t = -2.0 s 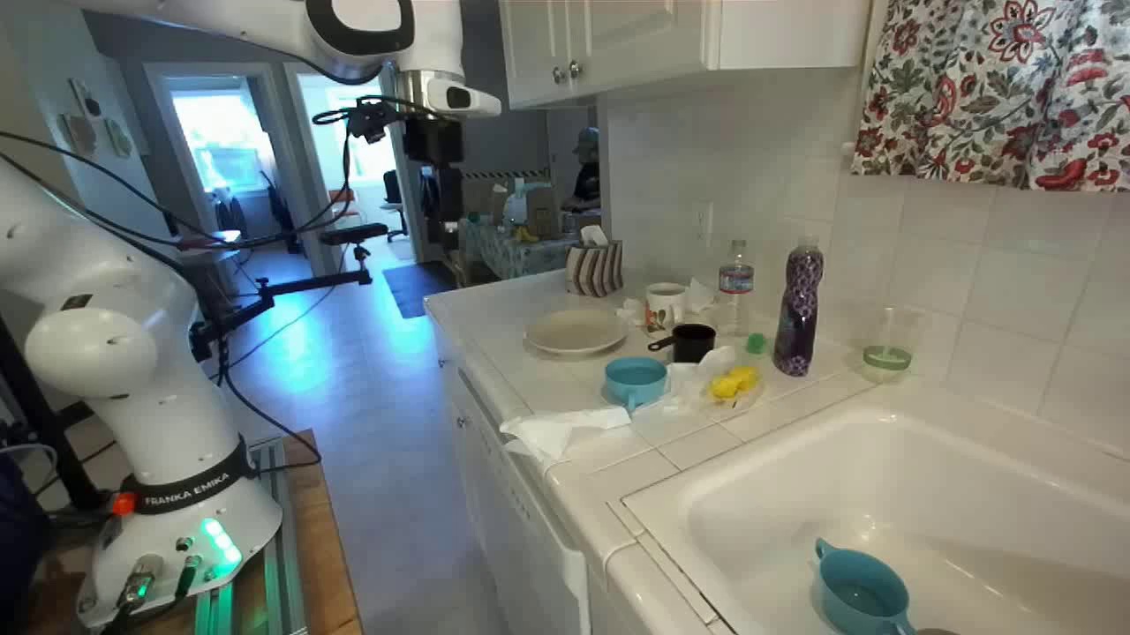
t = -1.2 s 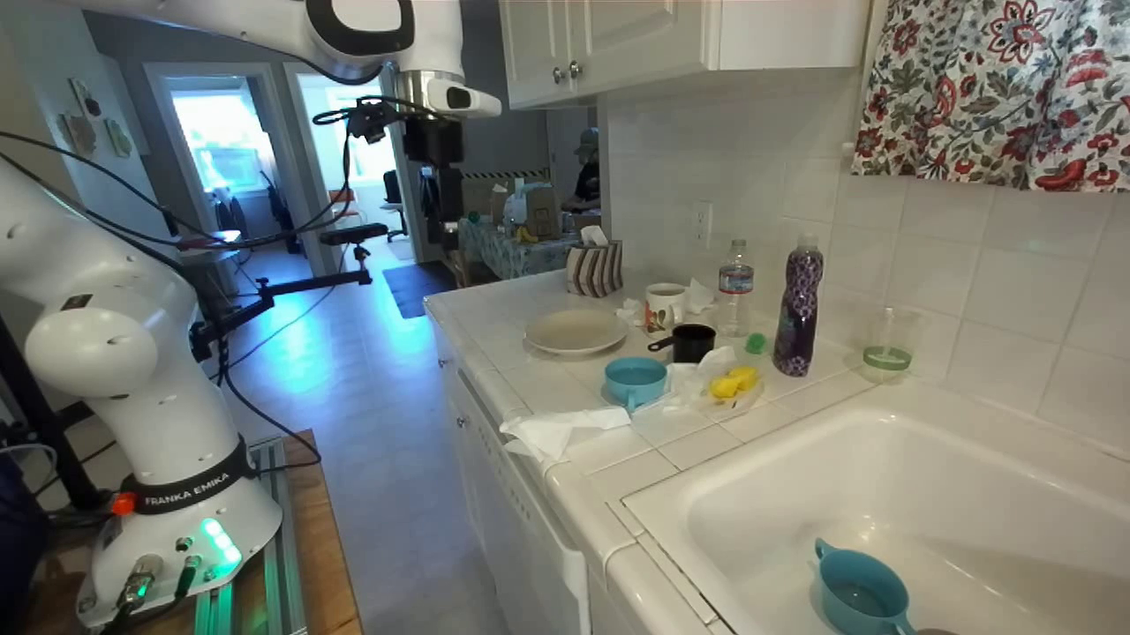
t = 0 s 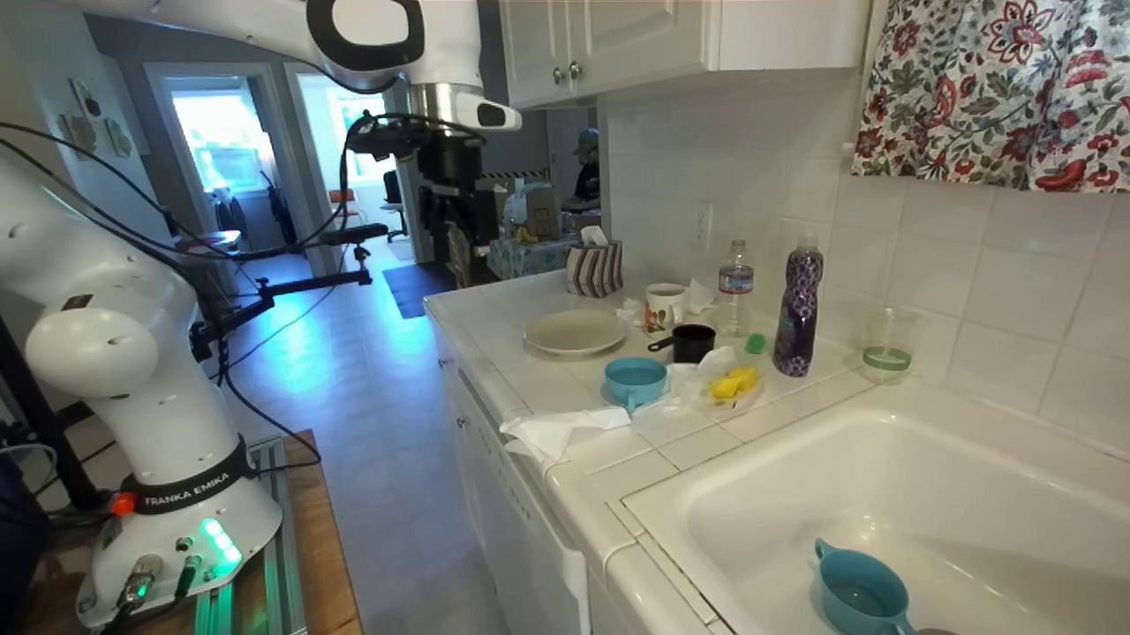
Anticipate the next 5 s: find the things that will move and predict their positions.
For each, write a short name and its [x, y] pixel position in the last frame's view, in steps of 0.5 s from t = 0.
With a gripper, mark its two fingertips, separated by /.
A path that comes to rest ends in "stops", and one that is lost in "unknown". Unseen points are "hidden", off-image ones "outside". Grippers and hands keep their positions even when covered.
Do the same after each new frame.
gripper: [479, 272]/[446, 263] [501, 296]/[461, 285] [513, 302]/[466, 292] [576, 350]/[510, 348] [610, 362]/[545, 364] [611, 367]/[546, 367] [633, 385]/[569, 388] [660, 389]/[598, 394] [671, 387]/[612, 393] [666, 390]/[609, 395] [661, 400]/[613, 403]

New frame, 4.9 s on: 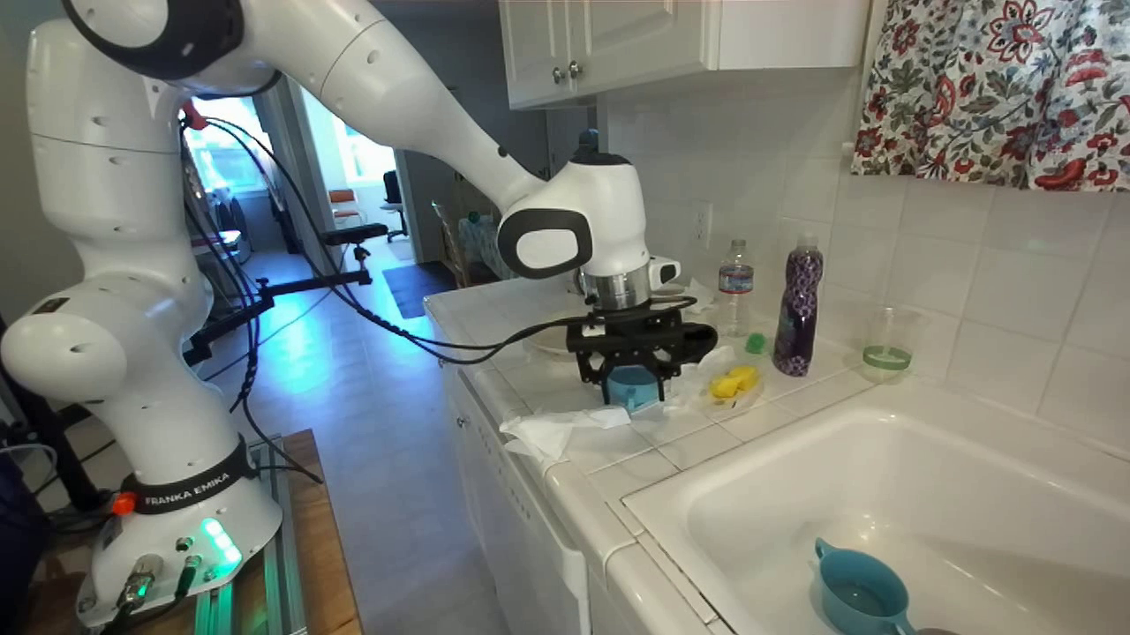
blue measuring cup: [634, 383] [634, 383] [634, 383] [634, 383] [636, 383] [637, 383] [641, 385] [640, 383] [637, 376] [637, 365] [637, 350]
gripper: [662, 399]/[612, 402] [657, 403]/[616, 404] [656, 394]/[619, 396] [653, 397]/[621, 398] [643, 404]/[628, 404] [640, 406]/[631, 405] [643, 408]/[635, 408] [641, 408]/[632, 408] [638, 402]/[630, 402] [638, 392]/[630, 392] [638, 372]/[629, 372]

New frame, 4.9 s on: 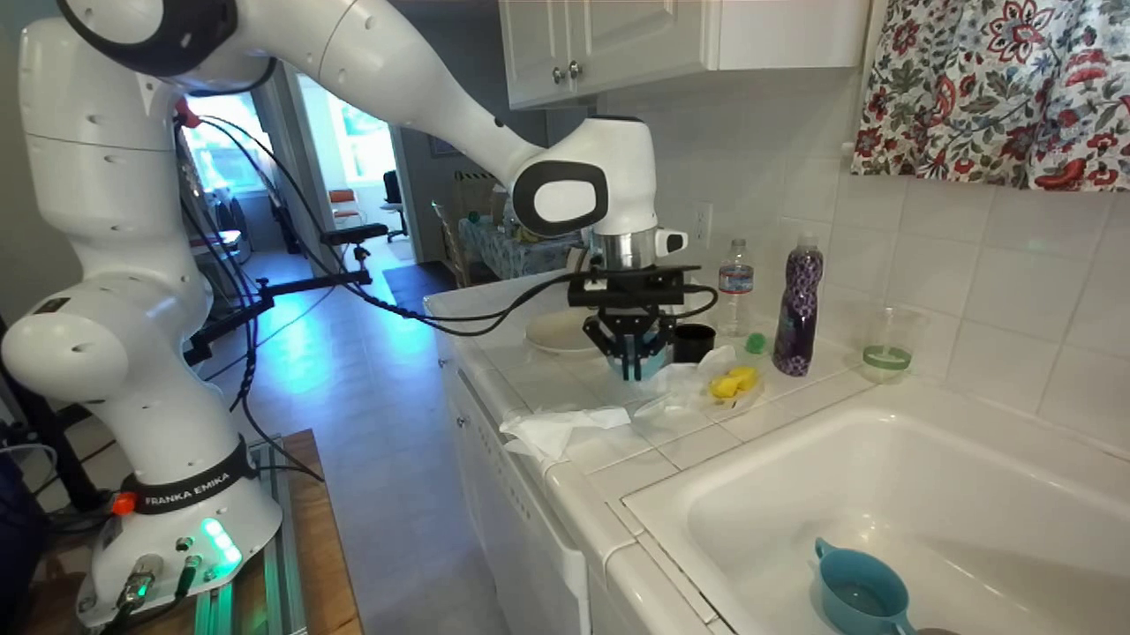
blue measuring cup: [637, 355] [635, 337] [634, 330] [634, 336] [641, 335] [649, 327] [657, 323] [666, 317] [672, 312] stops
gripper: [639, 378]/[630, 378] [636, 360]/[627, 360] [636, 355]/[628, 355] [637, 359]/[629, 358] [646, 357]/[638, 357] [658, 345]/[650, 346] [667, 342]/[660, 342] [679, 338]/[671, 339] [686, 331]/[678, 332] stops

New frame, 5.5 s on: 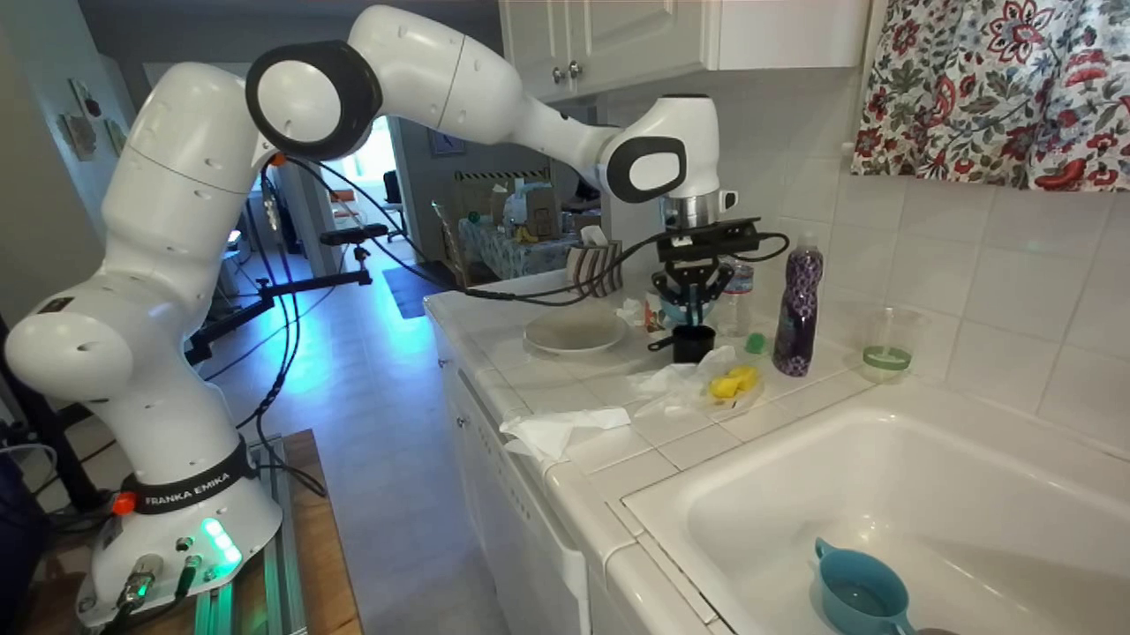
blue measuring cup: [683, 307] [689, 300] [690, 295] [695, 292] [701, 290] [703, 291] [703, 293] [703, 293] [704, 288] [704, 281] [704, 276]
gripper: [699, 322]/[692, 323] [705, 316]/[698, 317] [709, 310]/[702, 311] [714, 308]/[706, 309] [719, 306]/[712, 308] [721, 307]/[714, 308] [720, 310]/[713, 311] [721, 313]/[714, 314] [724, 304]/[717, 305] [722, 297]/[715, 299] [722, 290]/[716, 292]

